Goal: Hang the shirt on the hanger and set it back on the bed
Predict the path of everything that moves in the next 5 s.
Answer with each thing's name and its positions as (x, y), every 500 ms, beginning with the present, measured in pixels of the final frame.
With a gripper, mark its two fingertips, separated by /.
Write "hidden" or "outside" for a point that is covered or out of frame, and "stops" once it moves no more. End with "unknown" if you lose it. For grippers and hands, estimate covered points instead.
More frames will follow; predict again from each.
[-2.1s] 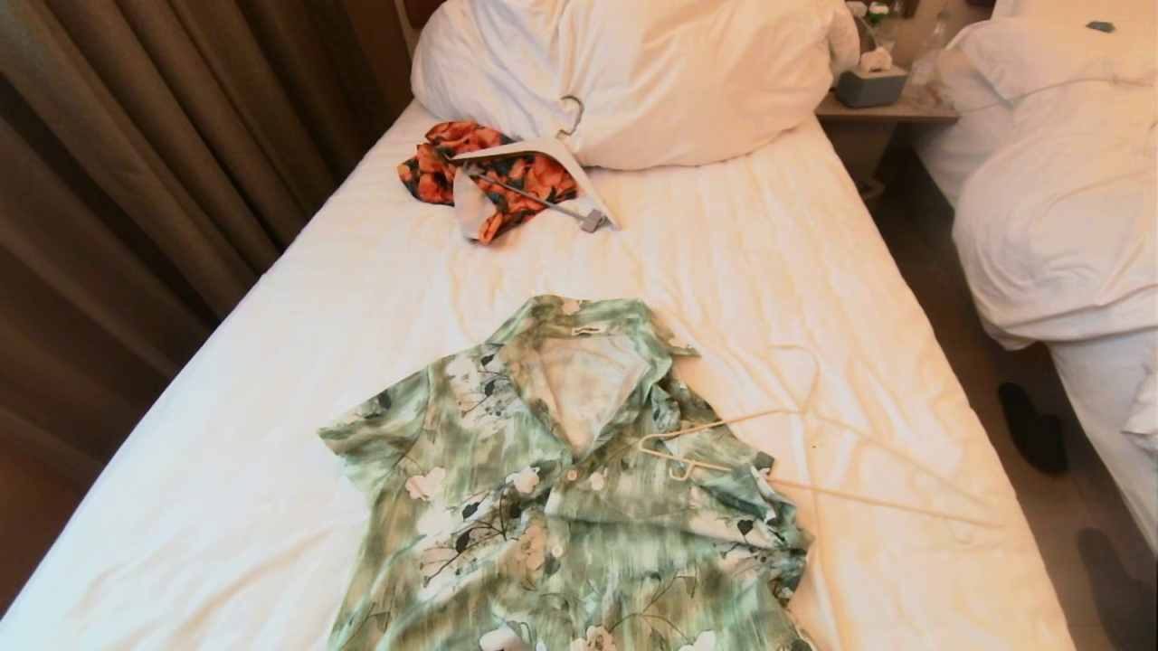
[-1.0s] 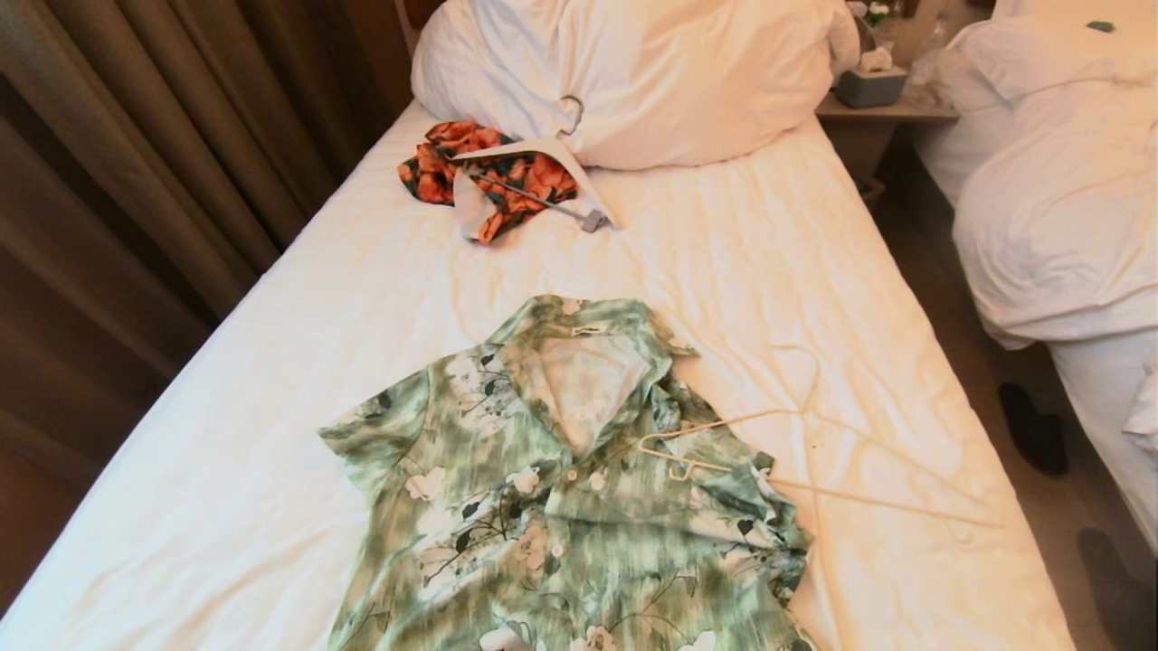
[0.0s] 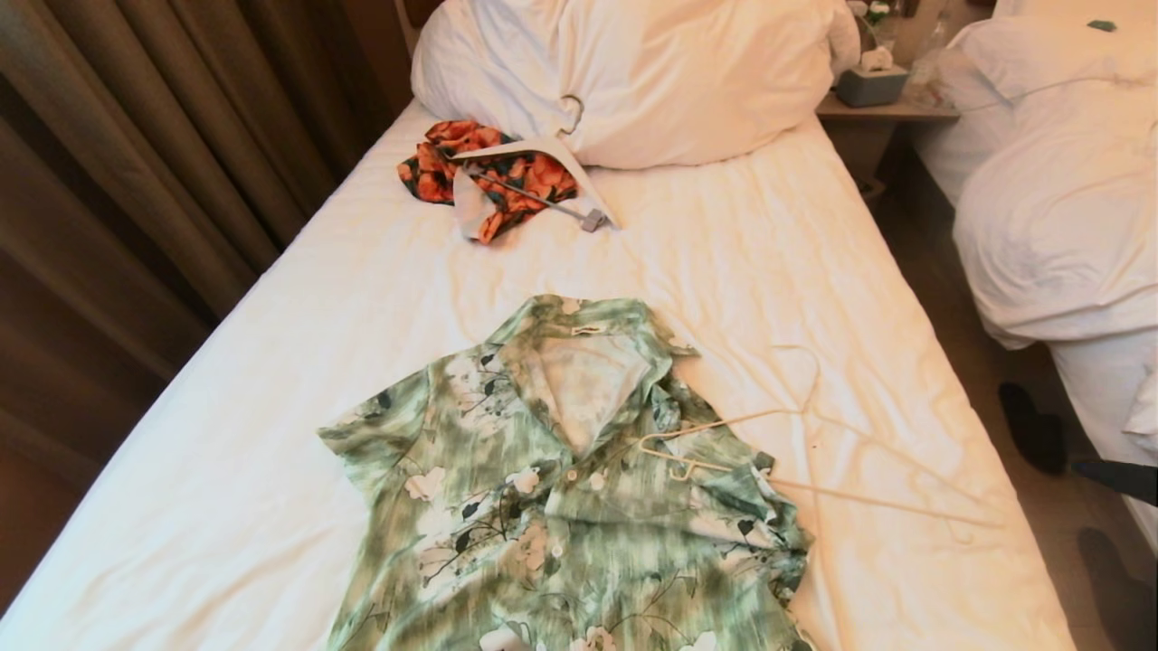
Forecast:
robot's right gripper: (1073, 467)/(1074, 468) (1022, 452)/(1023, 452) (1005, 468)/(1006, 468) (992, 455)/(992, 455) (976, 462)/(976, 463) (919, 446)/(921, 455) (884, 446)/(888, 457) (853, 448)/(858, 459) (834, 455)/(841, 466) stops

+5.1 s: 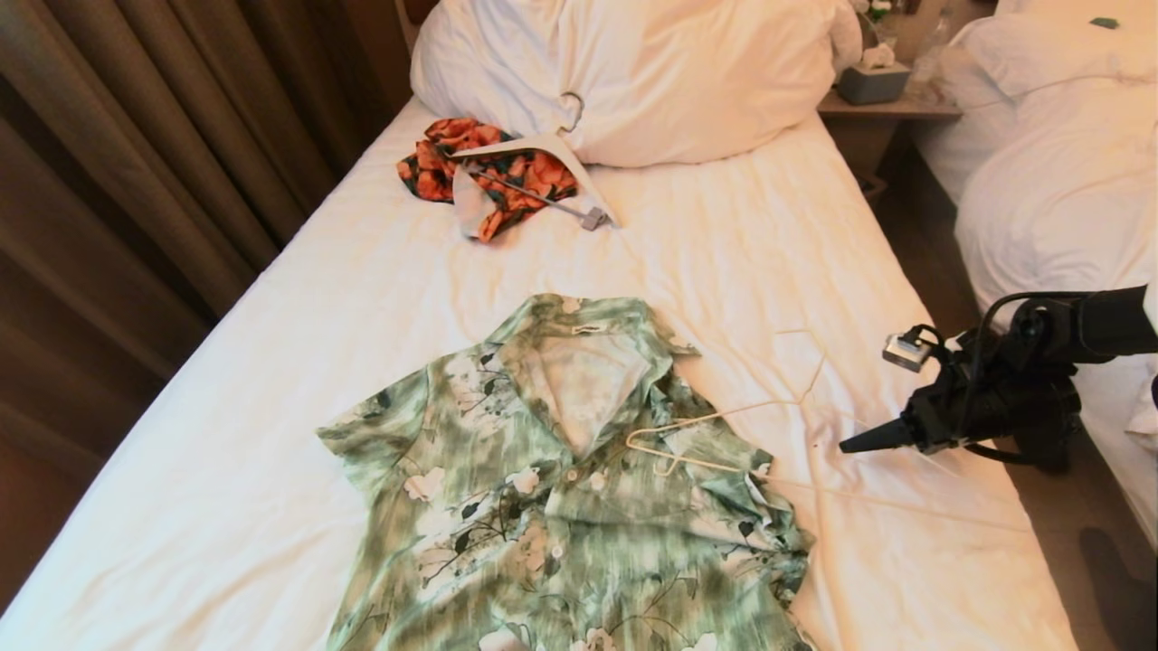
thin cream wire hanger: (812, 447) (856, 420) (898, 393) (895, 386) (895, 378) (896, 367) (901, 360) (907, 356) (904, 353) (897, 352) (891, 352)
robot's left gripper: outside outside outside outside outside outside (183, 566)/(286, 596) (318, 471)/(399, 482) (376, 423)/(443, 427) (436, 390)/(497, 398) (476, 367)/(535, 375)
robot's right gripper: (845, 454)/(845, 454) (882, 424)/(882, 424) (920, 393)/(919, 393) (924, 384)/(924, 383) (926, 390)/(925, 388) (922, 382)/(921, 380) (935, 377)/(934, 375) (938, 374)/(937, 372) (936, 369)/(935, 367) (926, 367)/(925, 364) (922, 363)/(921, 361)

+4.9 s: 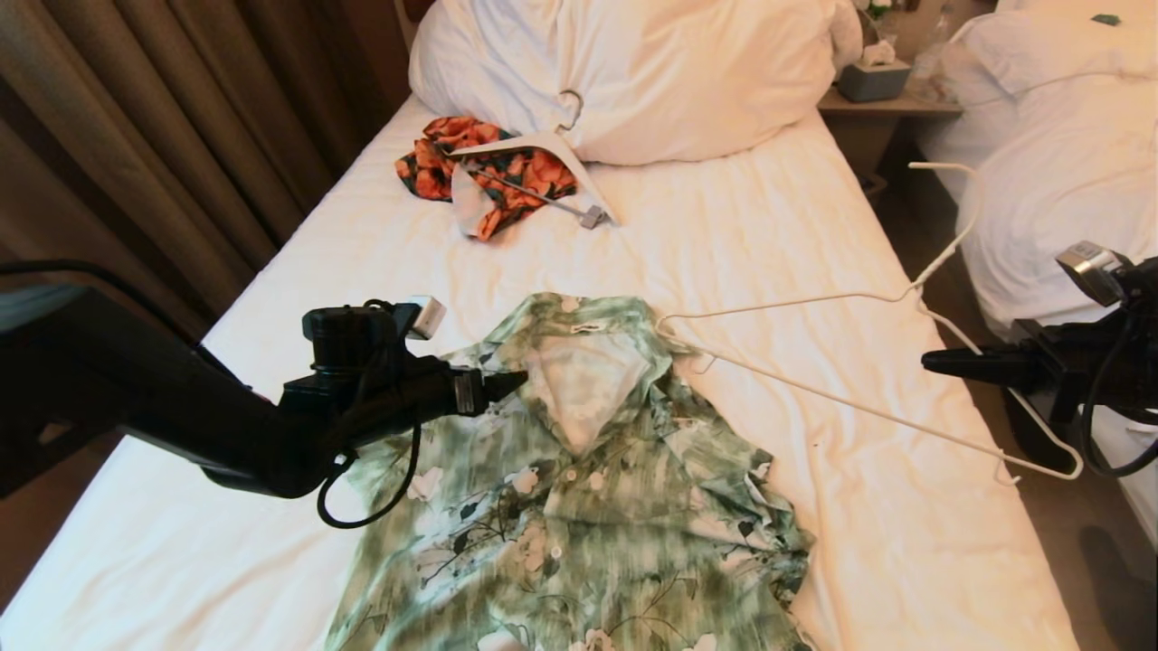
green floral shirt: (570, 503) (570, 502) (570, 501) (571, 500) (572, 498) (575, 497) (584, 501) (590, 503) (598, 501) (607, 495) (616, 489)
thin cream wire hanger: (892, 351) (889, 354) (887, 356) (875, 359) (844, 361) (810, 362) (768, 354) (741, 348) (726, 346) (719, 343) (712, 340)
robot's left gripper: (465, 371)/(525, 379) (495, 364)/(552, 371) (514, 361)/(537, 364) (523, 352)/(524, 352) (528, 323)/(530, 323) (543, 296)/(545, 296) (571, 281)/(573, 281) (600, 290)/(602, 290) (653, 288)/(655, 289) (713, 306)/(716, 306) (738, 305)/(741, 306)
robot's right gripper: (922, 365)/(921, 363) (921, 365)/(920, 363) (919, 369)/(918, 367) (915, 368)/(914, 367) (898, 371)/(898, 369) (845, 374)/(844, 373) (807, 368)/(806, 366) (778, 364)/(777, 363) (769, 361)/(768, 359) (756, 358)/(755, 356) (731, 365)/(731, 363)

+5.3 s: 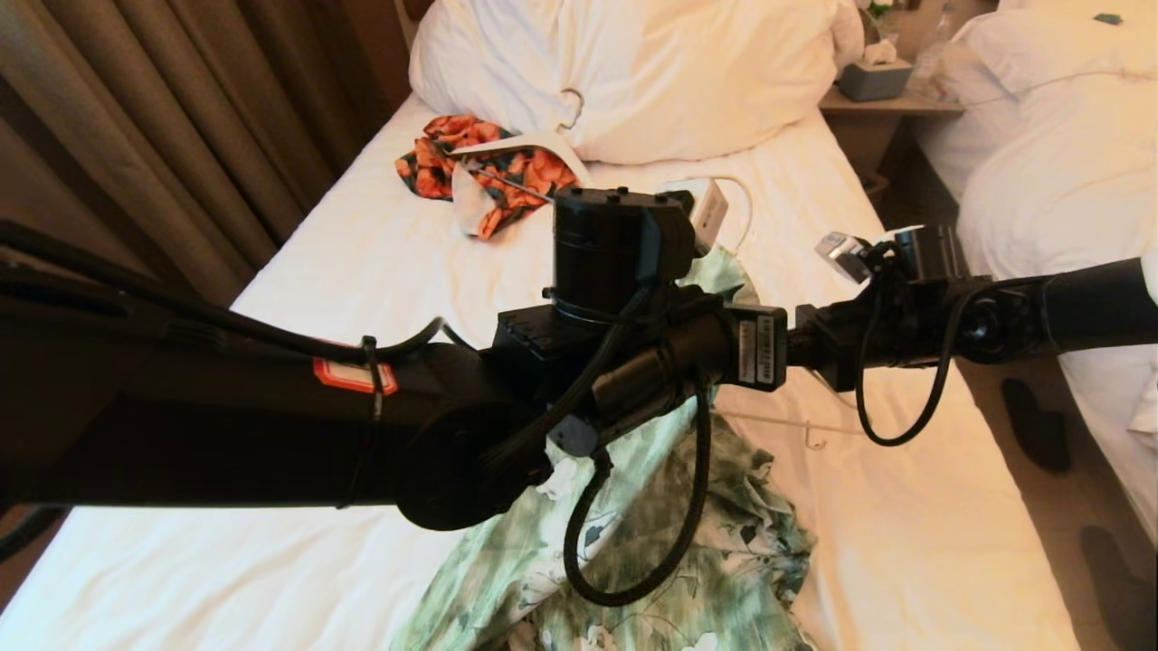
green floral shirt: (622, 485) (628, 476) (628, 472) (627, 471) (626, 469) (624, 467) (624, 465) (624, 464) (623, 461) stops
thin cream wire hanger: (707, 338) (709, 326) (712, 322) (715, 323) (718, 322) (725, 317) (725, 315) (724, 314) (721, 311) (715, 309) (707, 307)
robot's left gripper: (763, 316)/(766, 317) (778, 338)/(811, 345) (735, 353)/(822, 378) (703, 386)/(812, 426) (666, 440)/(670, 442) (555, 386)/(556, 387) (552, 359)/(553, 359) (590, 322)/(591, 323) (575, 292)/(600, 325) (552, 277)/(587, 324) (565, 267)/(604, 316)
robot's right gripper: (732, 358)/(731, 357) (731, 341)/(730, 339) (737, 339)/(736, 337) (739, 339)/(739, 337) (740, 341)/(739, 339) (749, 334)/(748, 332) (748, 333)/(747, 331) (746, 332)/(745, 330) (746, 332)/(746, 330) (741, 335)/(740, 333) (733, 328)/(732, 326)

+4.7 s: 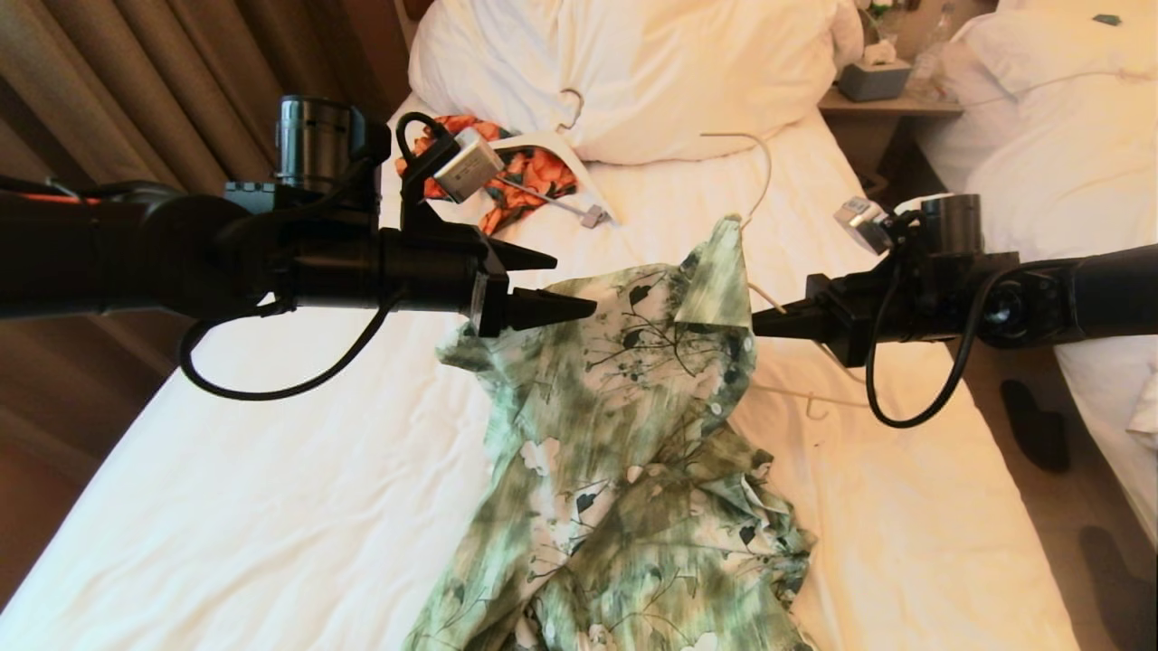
green floral shirt: (619, 458) (615, 458) (613, 458) (612, 461) (612, 461) (610, 457) (606, 454) (603, 454) (594, 453) (588, 450) (581, 447)
thin cream wire hanger: (713, 307) (705, 308) (700, 311) (693, 315) (689, 315) (683, 310) (675, 296) (669, 291) (648, 283) (637, 277) (626, 271)
robot's left gripper: (555, 266)/(593, 314) (576, 266)/(616, 315) (594, 284)/(627, 325) (618, 307)/(621, 310) (616, 307)/(618, 310) (614, 305)/(617, 308) (610, 299)/(613, 302) (608, 300)/(611, 303) (601, 297)/(603, 300) (596, 294)/(598, 297) (579, 289)/(581, 292)
robot's right gripper: (738, 329)/(737, 327) (730, 329)/(729, 327) (727, 331)/(726, 329) (725, 332)/(724, 330) (729, 329)/(728, 326) (735, 326)/(731, 316) (743, 330)/(732, 304) (780, 307)/(765, 289) (802, 282)/(793, 279) (808, 247)/(808, 248) (760, 224)/(761, 224)

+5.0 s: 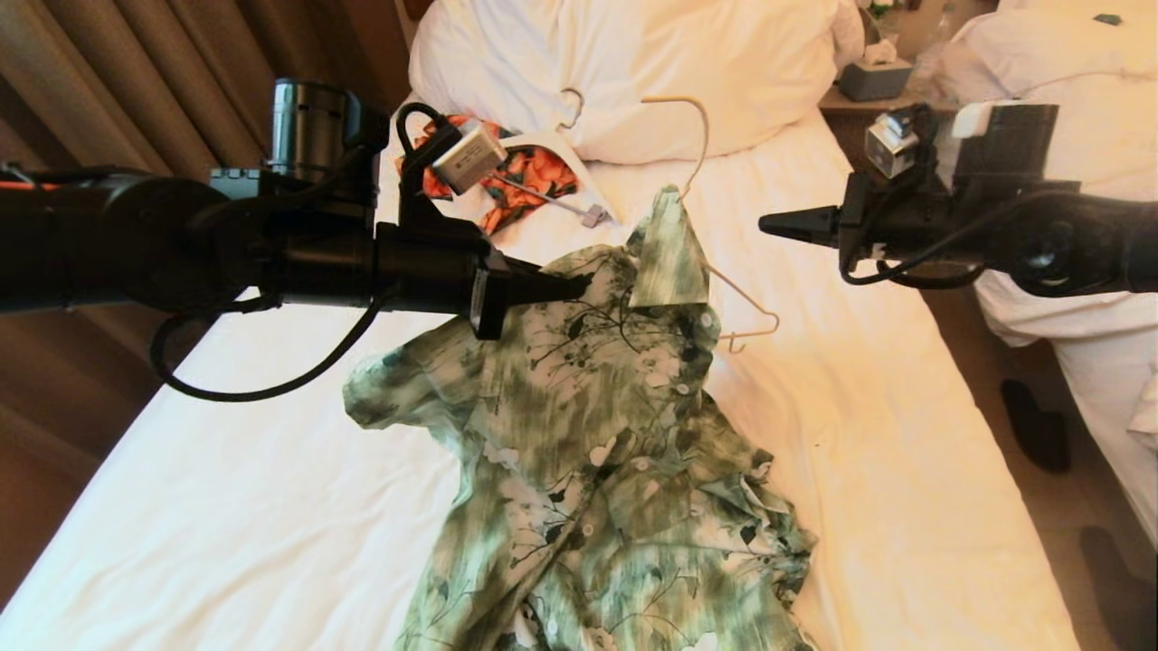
green floral shirt: (581, 447) (578, 439) (574, 430) (567, 414) (560, 399) (557, 390) (552, 384) (552, 380) (550, 378) (551, 379) (559, 387)
thin cream wire hanger: (626, 271) (620, 256) (612, 237) (601, 209) (591, 182) (582, 166) (570, 154) (567, 147) (563, 141) (559, 144) (550, 159)
robot's left gripper: (579, 289)/(581, 292) (568, 271)/(571, 274) (564, 261)/(566, 264) (548, 238)/(551, 241) (537, 208)/(539, 211) (527, 192)/(530, 194) (513, 180)/(516, 183) (510, 173)/(513, 176) (507, 169)/(510, 171) (500, 171)/(502, 173) (492, 186)/(495, 187)
robot's right gripper: (760, 224)/(761, 224) (732, 219)/(743, 244) (730, 201)/(749, 256) (762, 257)/(801, 323) (719, 313)/(774, 375) (680, 316)/(744, 366) (657, 314)/(722, 353) (634, 309)/(696, 343) (626, 313)/(674, 336) (664, 325)/(665, 325) (703, 314)/(704, 315)

